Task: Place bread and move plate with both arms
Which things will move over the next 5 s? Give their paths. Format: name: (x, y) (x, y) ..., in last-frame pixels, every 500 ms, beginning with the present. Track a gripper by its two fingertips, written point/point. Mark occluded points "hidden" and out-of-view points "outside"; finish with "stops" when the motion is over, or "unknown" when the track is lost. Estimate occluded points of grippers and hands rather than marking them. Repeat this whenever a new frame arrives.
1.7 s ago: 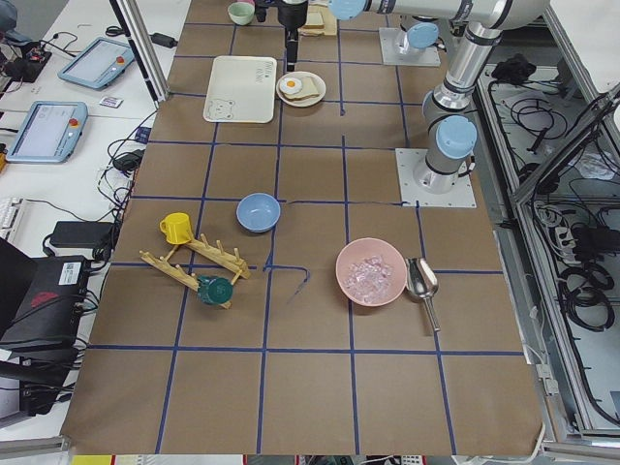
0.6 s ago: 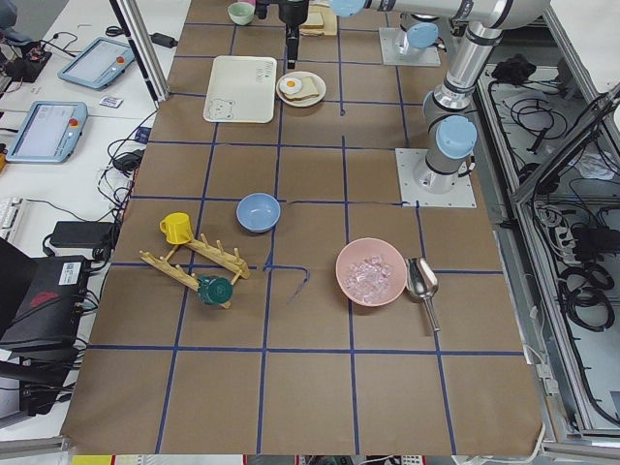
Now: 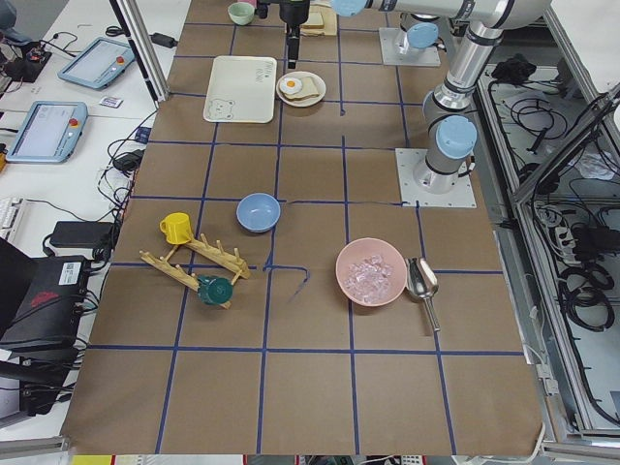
robot's left gripper: (292, 70)/(291, 50) (292, 70)/(291, 49) (292, 71)/(291, 51) (298, 85)/(294, 65) (303, 98)/(299, 78) (307, 106)/(301, 89) (306, 109)/(300, 94) (305, 110)/(300, 97) (294, 100)/(288, 81) (293, 98)/(291, 80) (297, 95)/(296, 77)
robot's right gripper: outside outside outside outside outside outside (298, 5)/outside (295, 15)/(303, 4) (295, 23)/(302, 15) stops

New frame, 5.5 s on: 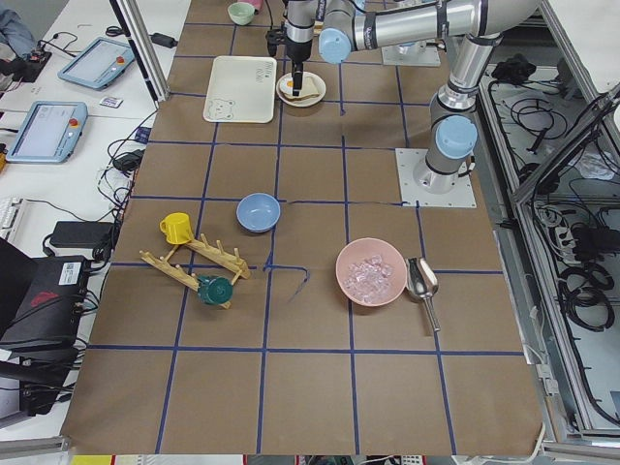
robot's right gripper: (299, 26)/(301, 23) (299, 23)/(300, 22) (298, 12)/(298, 11) outside (280, 16)/(281, 16) (279, 43)/(280, 43) (285, 62)/(286, 61) (289, 71)/(290, 70) (287, 76)/(288, 75) (283, 81)/(289, 74) (272, 63)/(286, 50)

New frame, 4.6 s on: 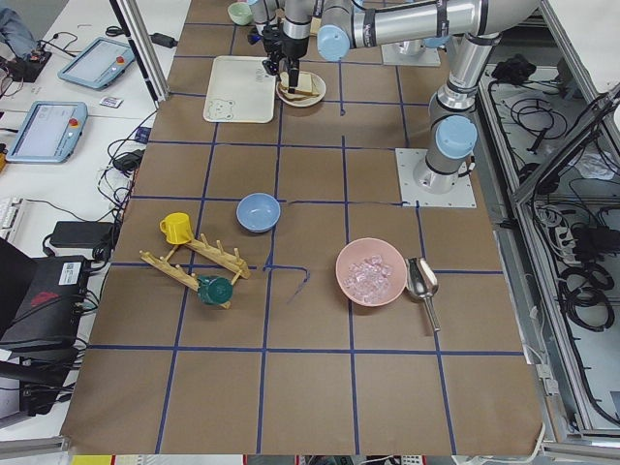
round cream plate: (301, 88) (301, 88) (301, 88) (301, 88) (301, 88) (301, 88) (301, 88) (300, 86) (293, 82) (273, 71) (253, 60)
plain bread slice: (296, 82) (296, 82) (296, 82) (296, 82) (296, 82) (296, 82) (296, 82) (295, 81) (289, 76) (269, 65) (250, 54)
bread slice with egg: (301, 88) (301, 88) (301, 88) (301, 88) (301, 88) (301, 88) (301, 88) (300, 86) (293, 82) (273, 71) (253, 60)
robot's left gripper: (292, 94)/(290, 76) (293, 96)/(292, 77) (306, 105)/(302, 86) (312, 105)/(304, 87) (312, 108)/(303, 91) (312, 108)/(305, 94) (312, 108)/(306, 95) (311, 105)/(309, 101) (304, 98)/(304, 97) (289, 94)/(289, 93) (262, 82)/(262, 81)
robot's right gripper: (281, 81)/(290, 72) (270, 56)/(284, 44) (270, 17)/(275, 5) outside outside outside outside stops

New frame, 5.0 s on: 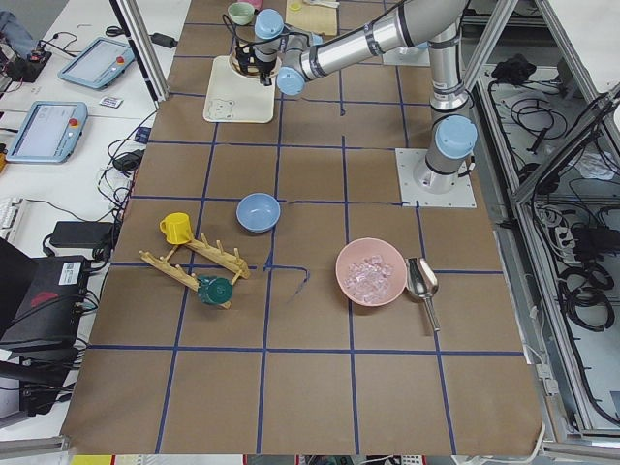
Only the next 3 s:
round cream plate: (253, 60) (246, 69) (239, 79) (235, 83) stops
plain bread slice: (250, 54) (243, 63) (237, 72) (233, 77) stops
bread slice with egg: (253, 60) (246, 69) (239, 79) (235, 83) stops
robot's left gripper: (263, 82)/(262, 81) (245, 92)/(245, 91) (243, 101)/(243, 100) (237, 96)/(234, 84) (240, 85)/(241, 66) (268, 76)/(272, 58) (281, 78)/(285, 59)

